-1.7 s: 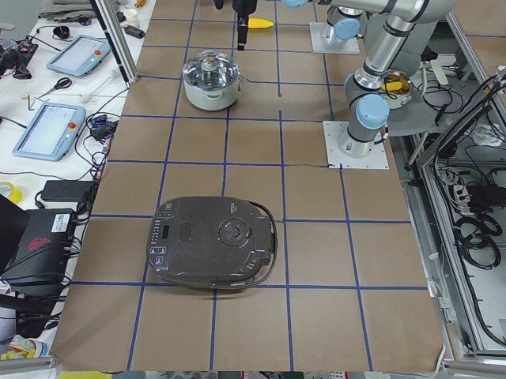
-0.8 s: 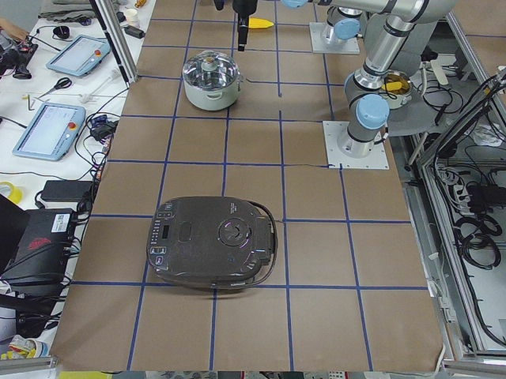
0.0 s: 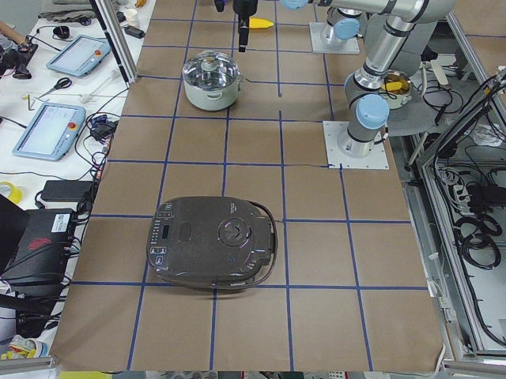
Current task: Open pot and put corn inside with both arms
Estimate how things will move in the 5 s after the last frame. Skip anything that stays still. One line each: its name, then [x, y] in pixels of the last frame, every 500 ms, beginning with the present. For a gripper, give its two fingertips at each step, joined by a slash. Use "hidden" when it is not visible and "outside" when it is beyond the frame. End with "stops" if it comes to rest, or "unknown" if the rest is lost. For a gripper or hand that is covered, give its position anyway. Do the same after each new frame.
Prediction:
robot's left gripper: [242, 53]/[241, 37] [242, 54]/[241, 37] [241, 57]/[240, 40] [241, 56]/[240, 40] [241, 56]/[241, 40] [241, 56]/[241, 40] [233, 54]/[232, 38] [214, 55]/[214, 40] [208, 69]/[208, 55] [209, 73]/[209, 60] [209, 72]/[209, 62]
robot's right gripper: outside outside outside outside outside outside outside outside outside [249, 16]/[252, 7] [255, 25]/[257, 17]

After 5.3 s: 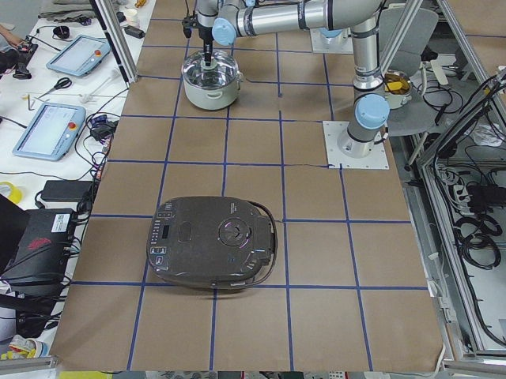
glass pot lid: [210, 68] [210, 92] [210, 117] [211, 140] [212, 157] [216, 163] [219, 166] stops
yellow corn cob: hidden hidden hidden [239, 13] [222, 17] [213, 34] [208, 53] [210, 61] [210, 72] [210, 79] [210, 79]
robot's left gripper: [208, 68]/[208, 60] [206, 64]/[206, 56] [204, 94]/[204, 85] [208, 141]/[207, 131] [209, 158]/[208, 148] [217, 162]/[215, 153] [218, 166]/[217, 155] [220, 161]/[216, 144] [225, 142]/[221, 125] [234, 94]/[229, 78] [248, 55]/[244, 40]
robot's right gripper: [256, 27]/[258, 18] [256, 31]/[257, 22] [254, 29]/[255, 25] [239, 18]/[240, 13] [221, 23]/[223, 19] [213, 46]/[214, 41] [209, 60]/[210, 56] [210, 68]/[211, 64] [213, 75]/[214, 64] [209, 55]/[213, 43] [219, 18]/[223, 9]

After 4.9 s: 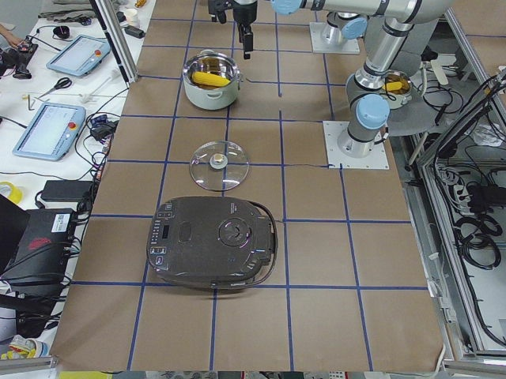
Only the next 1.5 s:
robot's left gripper: [246, 61]/[242, 46] [245, 47]/[245, 31] stops
robot's right gripper: [215, 26]/[220, 15] [234, 2]/outside outside outside

